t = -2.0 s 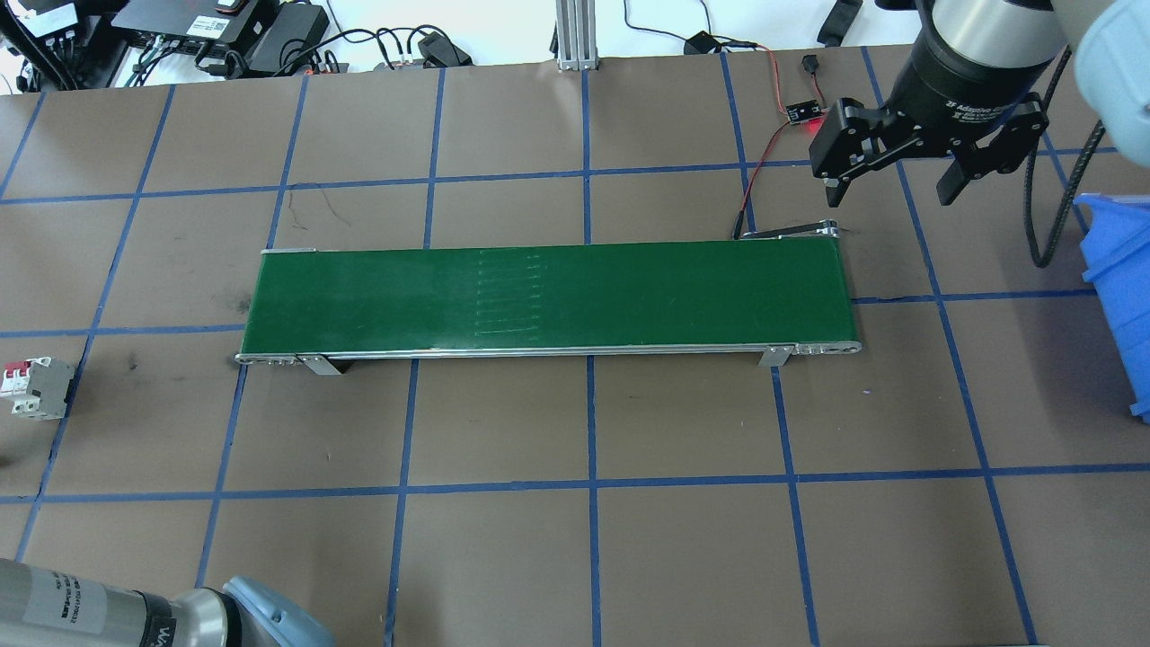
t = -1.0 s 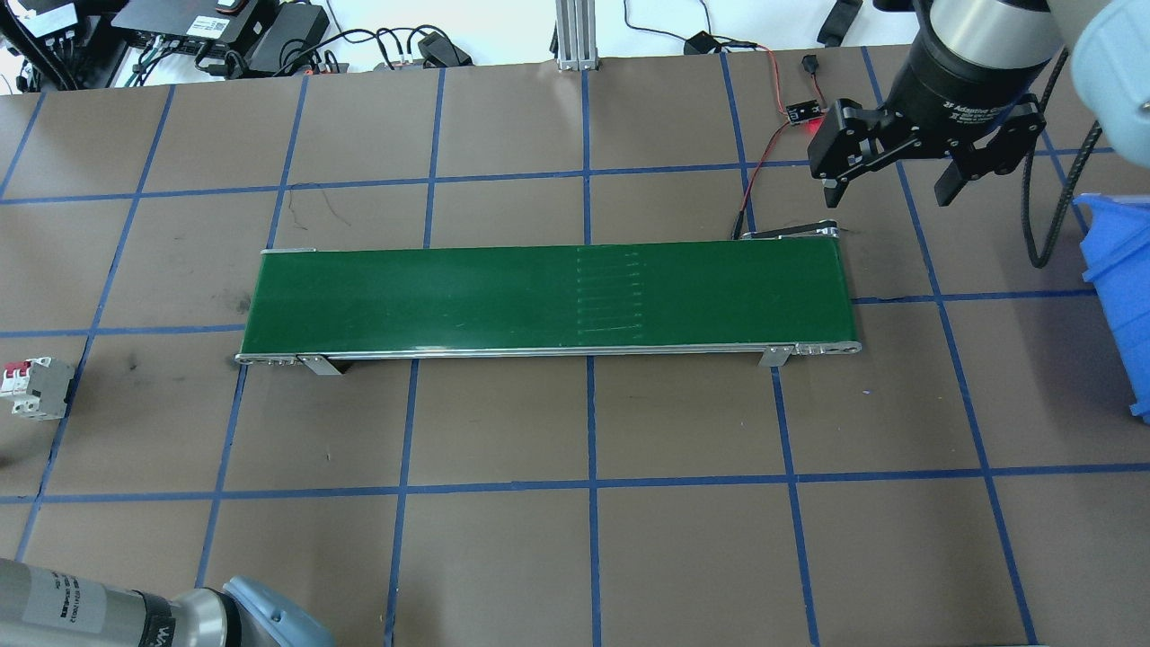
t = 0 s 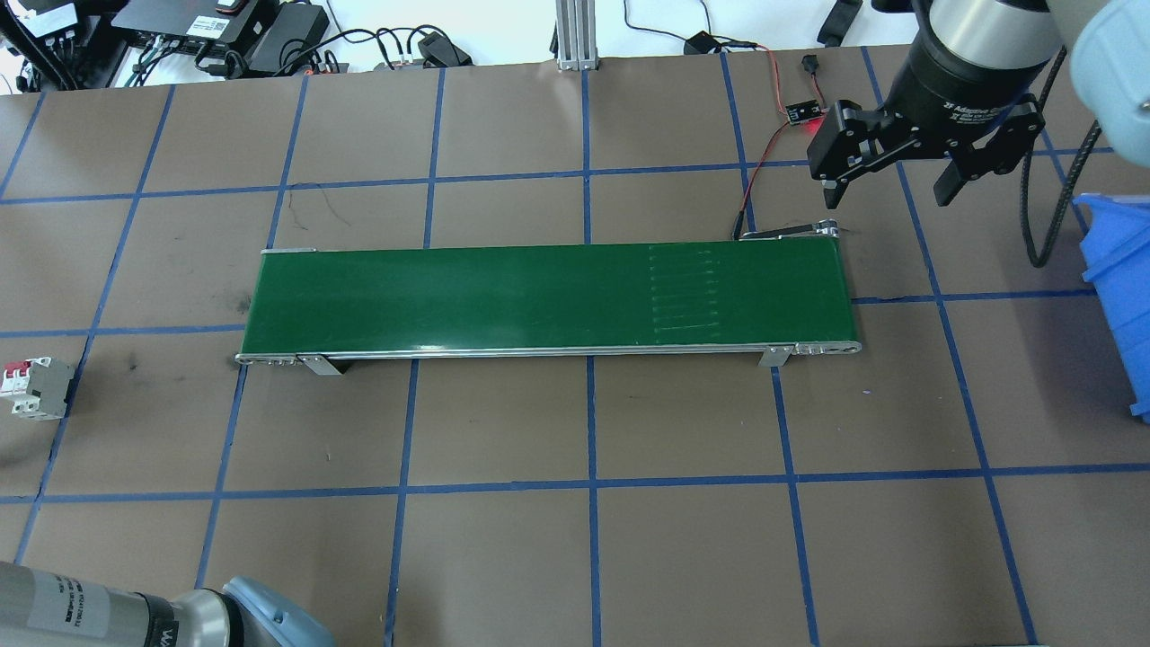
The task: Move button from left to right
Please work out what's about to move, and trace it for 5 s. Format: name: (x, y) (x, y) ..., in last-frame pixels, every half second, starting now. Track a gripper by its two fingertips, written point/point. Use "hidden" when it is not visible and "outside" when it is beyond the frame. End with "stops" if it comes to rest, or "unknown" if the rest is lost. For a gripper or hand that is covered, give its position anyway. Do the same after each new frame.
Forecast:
green push button with white body: hidden hidden hidden (67, 271) (176, 235) (237, 225) (279, 226) (285, 245) (288, 262) (295, 274) (296, 283)
left gripper: outside outside outside (43, 273)/(80, 265) (153, 241)/(190, 225) (220, 237)/(249, 213) (267, 242)/(290, 211) (276, 260)/(295, 229) (281, 277)/(297, 246) (287, 288)/(303, 258) (289, 296)/(305, 268)

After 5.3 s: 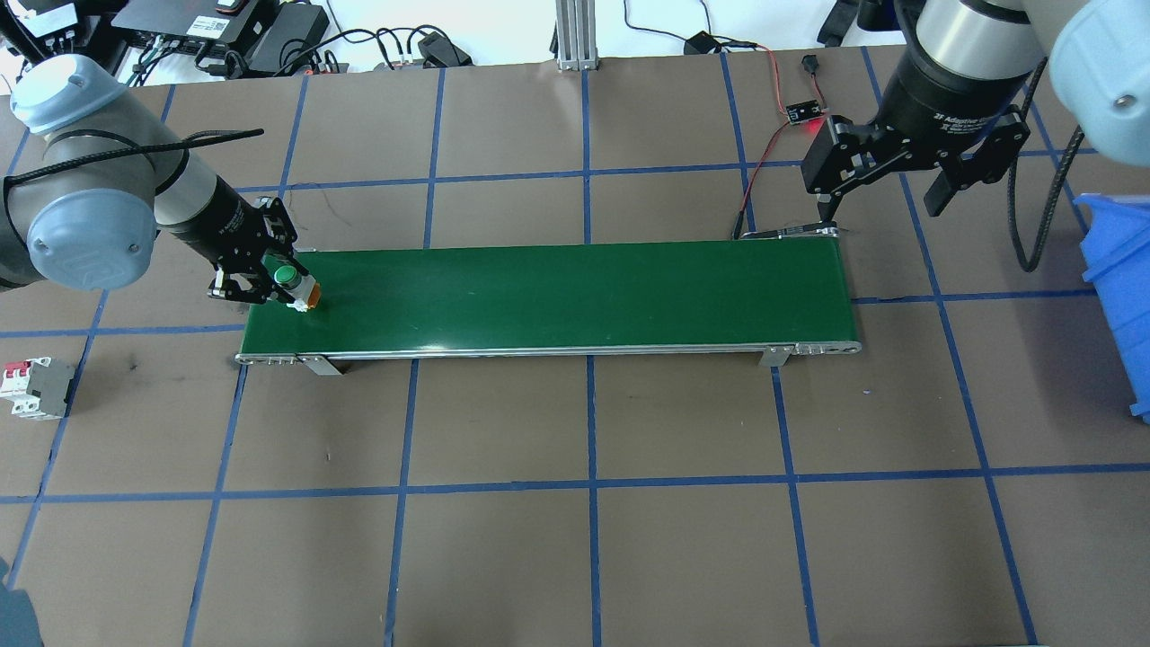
green push button with white body: (296, 288) (327, 295) (386, 294) (435, 293) (486, 293) (534, 291) (585, 289) (635, 289) (687, 287) (732, 285) (802, 266)
left gripper: (289, 300)/(305, 271) (278, 313)/(304, 263) (261, 313)/(299, 252) (246, 285)/(309, 230) (250, 209)/(346, 167) (237, 154)/(352, 125) (232, 148)/(347, 123) (224, 133)/(340, 118) (240, 117)/(354, 104) (250, 115)/(363, 101) (249, 115)/(363, 101)
right gripper: (825, 221)/(933, 216) (824, 222)/(932, 216) (817, 227)/(920, 222) (786, 244)/(879, 242) (740, 264)/(821, 269) (719, 261)/(796, 279) (713, 262)/(790, 281) (677, 260)/(751, 284) (665, 269)/(734, 288) (699, 282)/(753, 290) (785, 266)/(821, 264)

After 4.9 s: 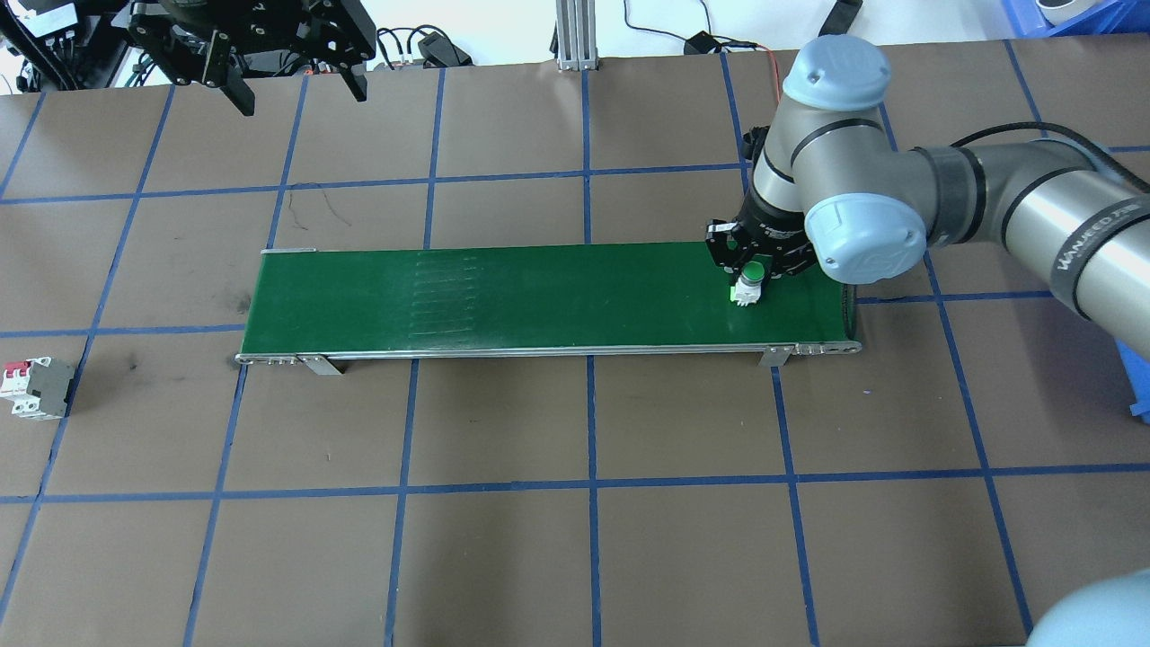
green push button with white body: (749, 282) (985, 212) (1148, 223) hidden hidden hidden hidden hidden hidden hidden hidden
right gripper: (733, 280)/(769, 284) (961, 216)/(997, 198) outside outside outside outside outside (1037, 216)/(1091, 176) (911, 214)/(980, 184) (821, 207)/(895, 206) (786, 221)/(860, 222)

